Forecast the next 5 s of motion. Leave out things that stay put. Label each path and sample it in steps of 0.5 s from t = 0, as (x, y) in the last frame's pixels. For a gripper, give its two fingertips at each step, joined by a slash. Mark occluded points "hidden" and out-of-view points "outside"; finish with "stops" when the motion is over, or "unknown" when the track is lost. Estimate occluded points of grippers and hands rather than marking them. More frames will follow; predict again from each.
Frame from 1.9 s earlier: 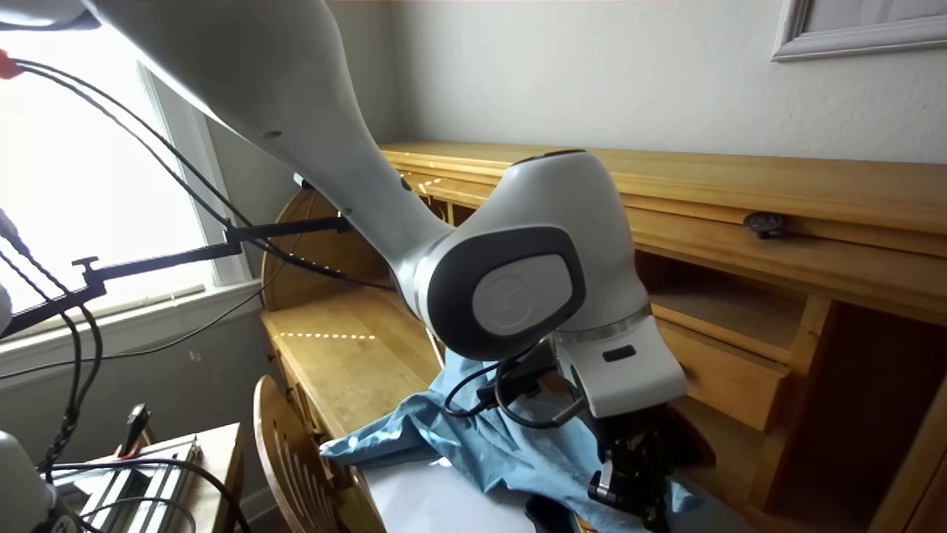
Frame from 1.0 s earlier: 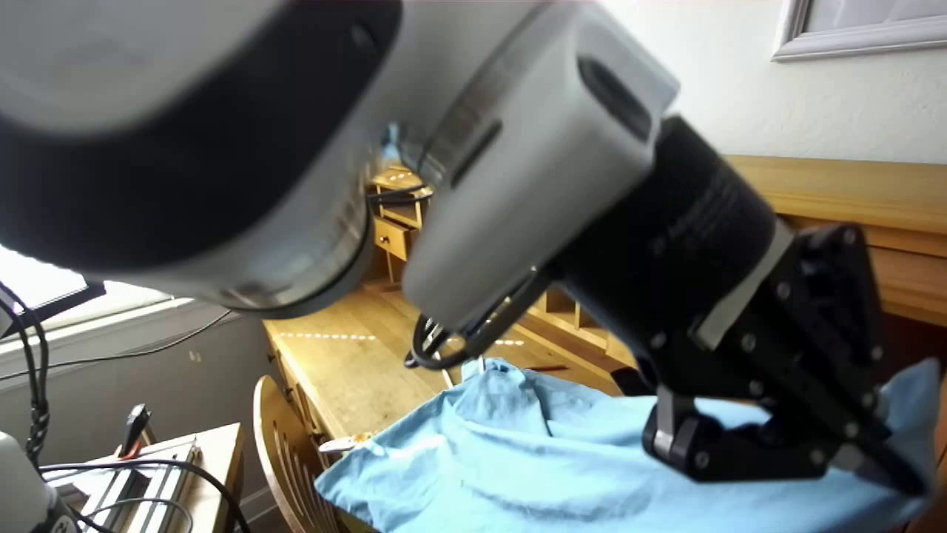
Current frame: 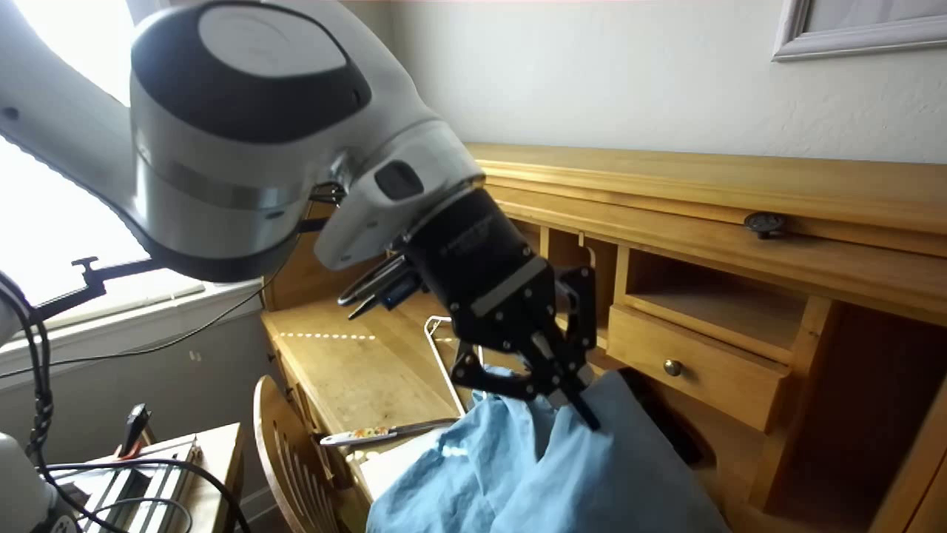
blue shirt: (555, 471) (533, 474) (530, 474) (529, 474) (528, 474) (527, 474) (527, 474) (527, 475) (527, 475) (524, 470) (515, 462)
gripper: (598, 418)/(599, 417) outside outside outside (547, 482)/(623, 453) (478, 401)/(531, 371) (485, 403)/(530, 372) (500, 421)/(530, 400) (513, 415)/(520, 410) (502, 381)/(502, 381) (477, 345)/(478, 344)

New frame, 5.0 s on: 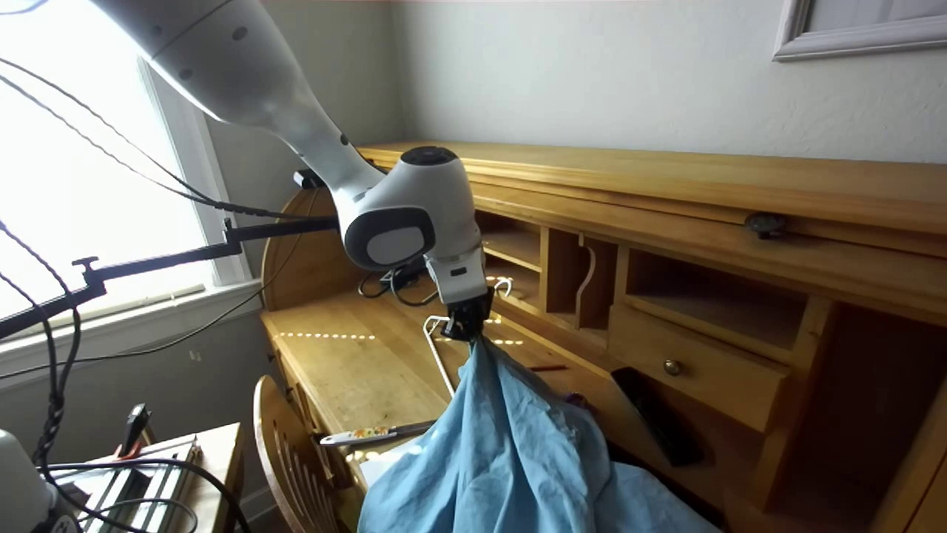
blue shirt: (515, 462) (515, 463) (515, 463) (515, 463) (515, 463) (515, 463) (515, 463) (515, 463) (509, 462) (491, 455) (476, 452)
gripper: (477, 345)/(478, 344) (472, 357)/(487, 338) (406, 403)/(450, 371) (371, 444)/(432, 421) (367, 461)/(431, 454) (380, 485)/(442, 488) (409, 495)/(445, 498) (433, 498)/(437, 499) (417, 455)/(418, 455) (389, 382)/(390, 382) (346, 371)/(358, 366)

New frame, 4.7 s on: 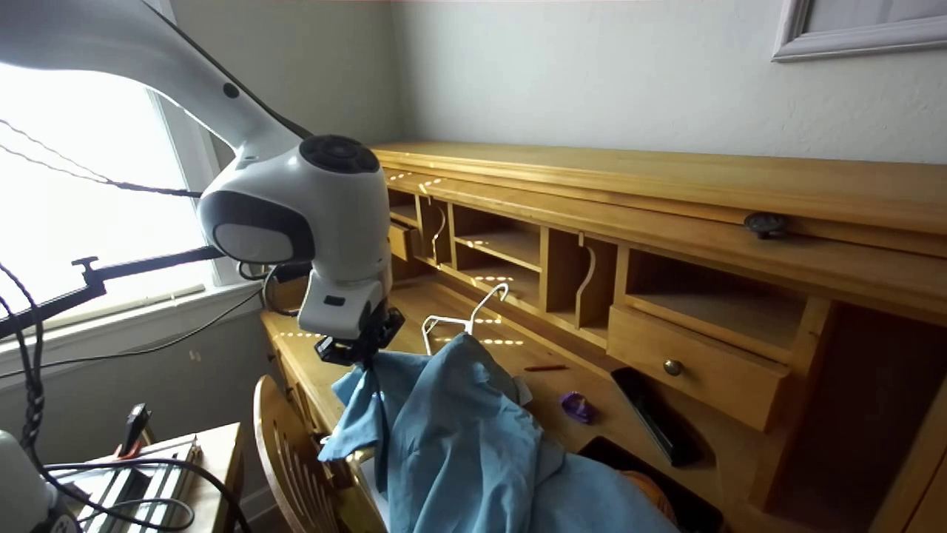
blue shirt: (479, 450) (472, 453) (466, 456) (465, 456) (465, 456) (465, 456) (465, 456) (465, 456) (465, 456) (480, 458) (512, 461)
gripper: (366, 369)/(367, 369) (343, 373)/(369, 362) (388, 401)/(448, 375) (448, 465)/(535, 451) (495, 477)/(592, 475) (531, 530)/outside outside outside outside outside (773, 525)/(774, 525)

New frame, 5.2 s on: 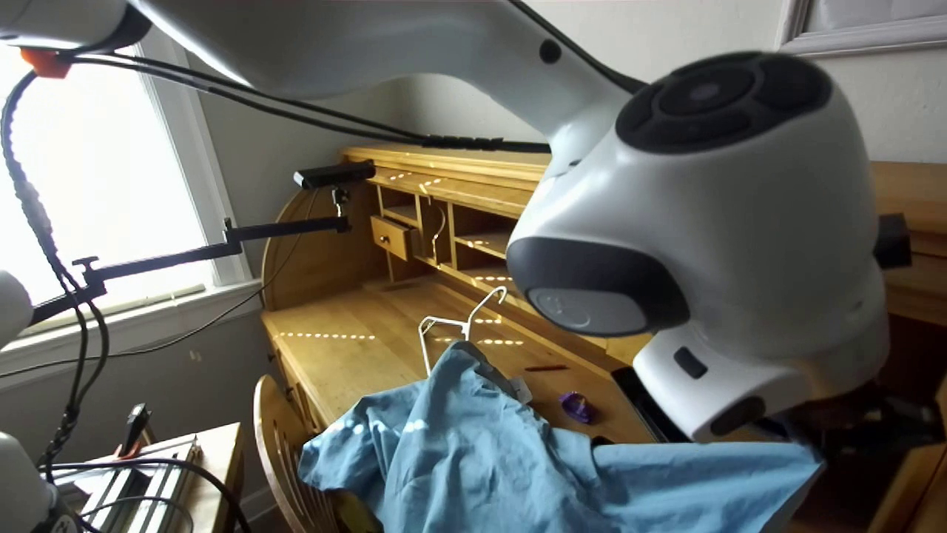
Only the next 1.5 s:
blue shirt: (525, 462) (519, 464) (512, 466) (506, 468)
gripper: (825, 458)/(826, 459) (828, 415)/(853, 417) (748, 446)/(844, 456) (547, 499)/(663, 502)

